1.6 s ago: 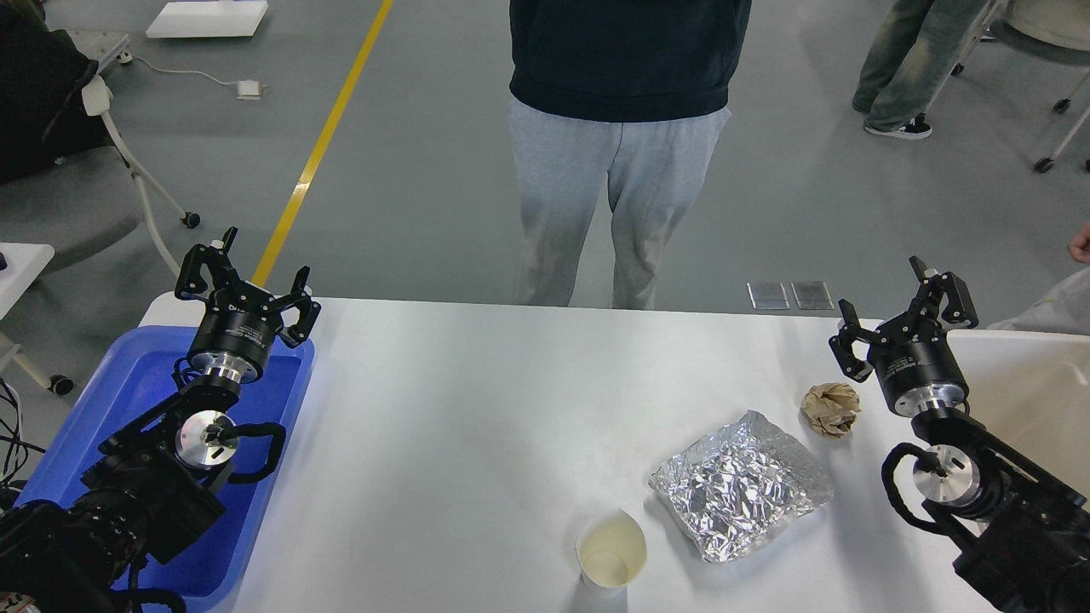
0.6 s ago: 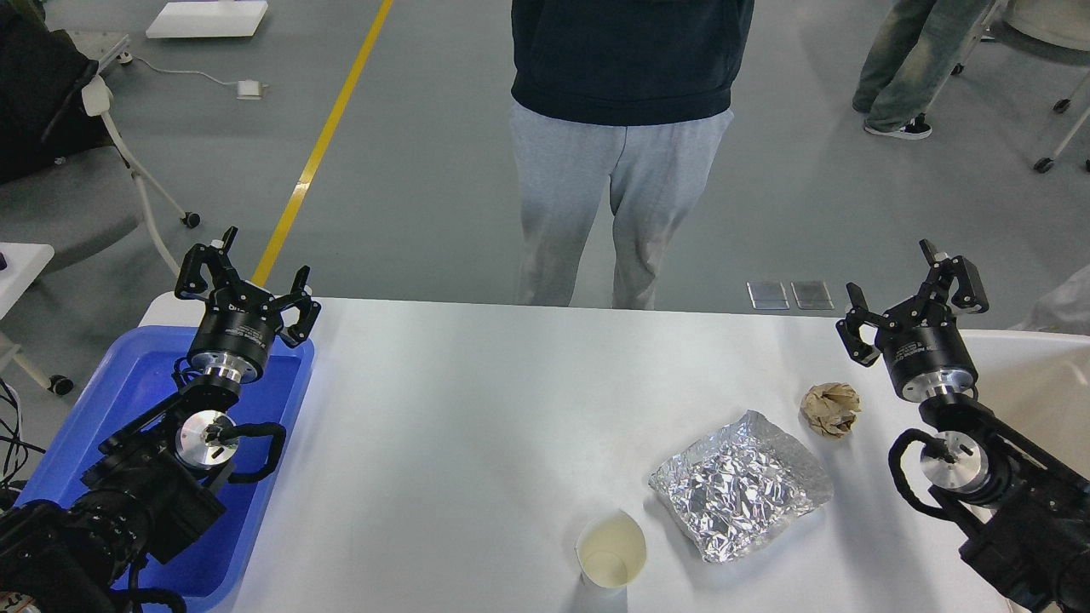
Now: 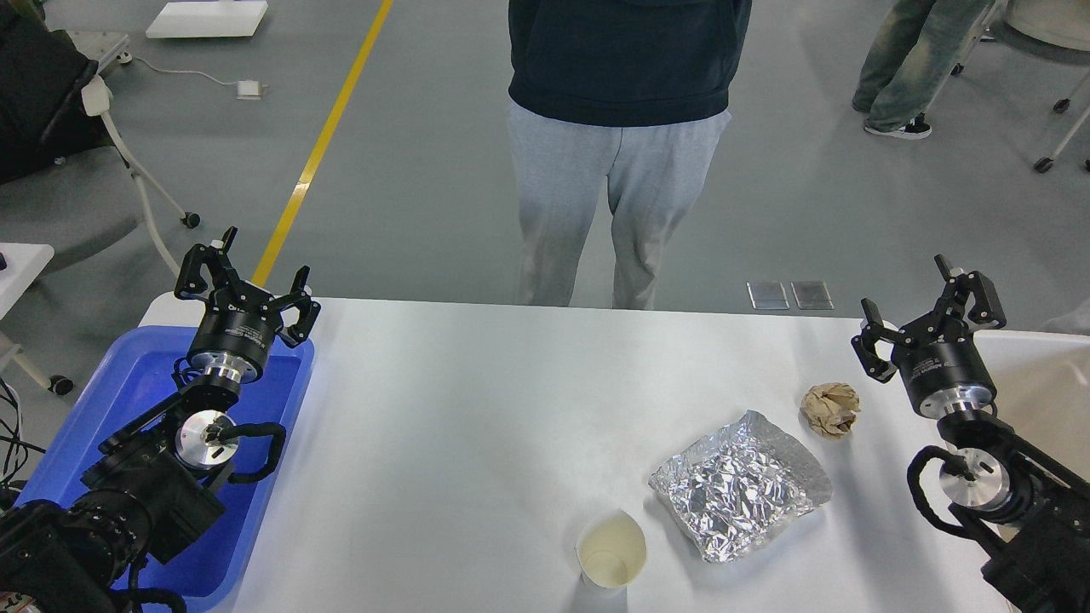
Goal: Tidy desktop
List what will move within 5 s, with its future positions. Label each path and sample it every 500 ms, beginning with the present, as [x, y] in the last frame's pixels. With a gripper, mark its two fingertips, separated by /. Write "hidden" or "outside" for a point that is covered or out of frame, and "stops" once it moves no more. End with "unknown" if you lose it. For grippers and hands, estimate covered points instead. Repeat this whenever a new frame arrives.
white paper cup: [611, 553] [611, 553] [611, 553] [611, 553] [611, 553] [611, 553] [611, 553] [611, 553] [611, 553] [614, 549] [635, 523]
robot's right gripper: [952, 259]/[883, 297] [946, 250]/[881, 295] [929, 254]/[874, 306] [880, 260]/[845, 321] [772, 287]/[783, 338] [680, 369]/[728, 386] [573, 436]/[629, 423] [569, 513]/[622, 482] [583, 540]/[632, 507] [613, 533]/[613, 533] [626, 506]/[626, 506]

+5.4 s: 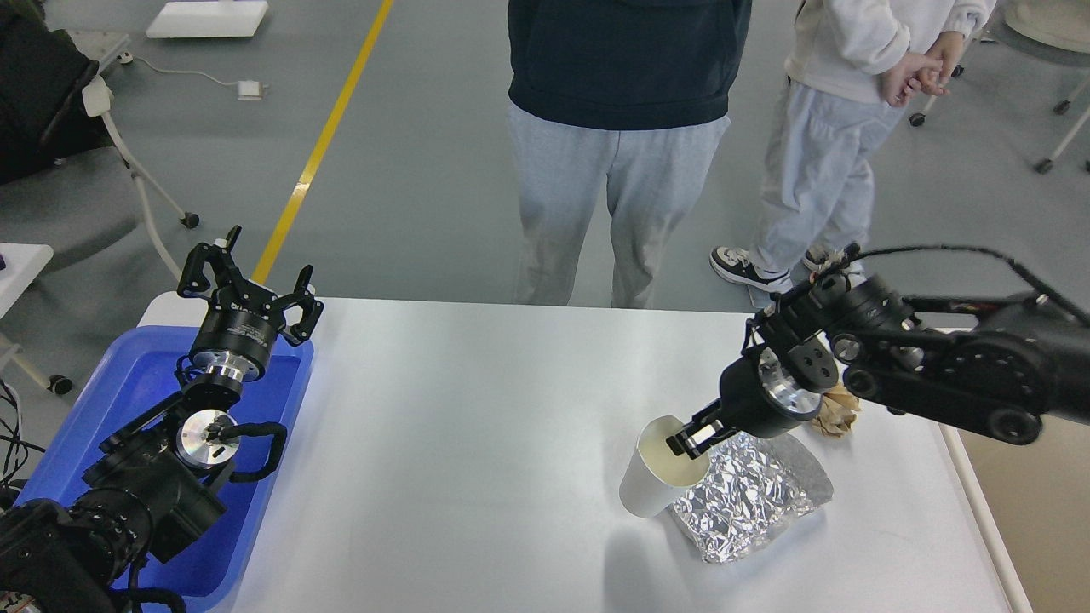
white paper cup: [663, 467] [749, 333] [816, 297] [921, 277] [1026, 300] [1071, 371] [1077, 427] [1083, 483] hidden hidden hidden
robot's right gripper: [669, 421]/[669, 421] [743, 307]/[743, 307] [815, 271]/[815, 271] [940, 248]/[940, 248] outside outside outside outside outside outside outside

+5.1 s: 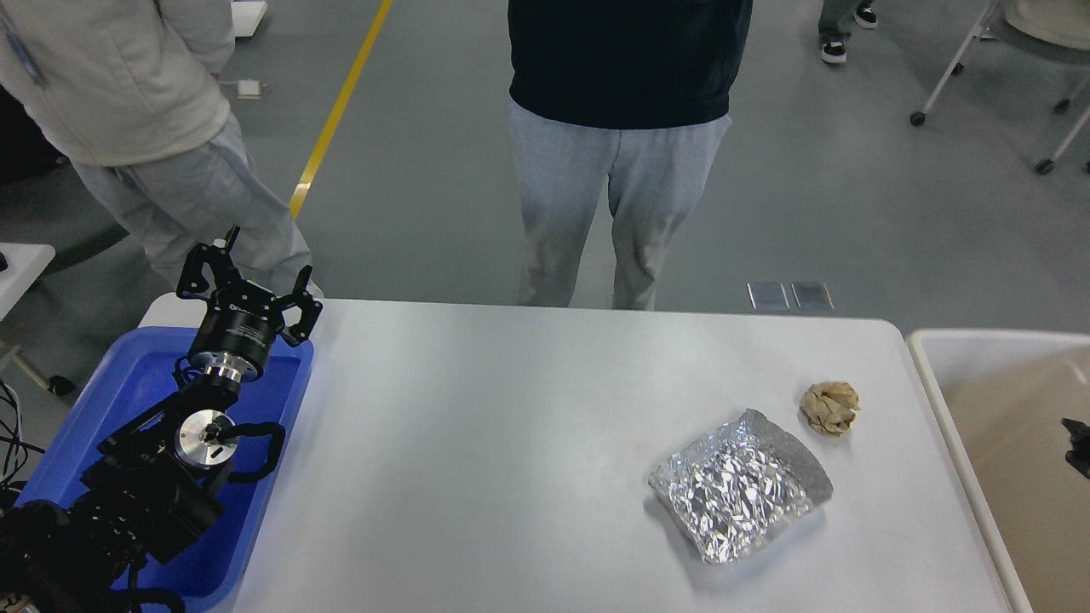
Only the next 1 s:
robot's right gripper: outside/[1065, 405] [974, 254]/[916, 305] [936, 249]/[879, 297]

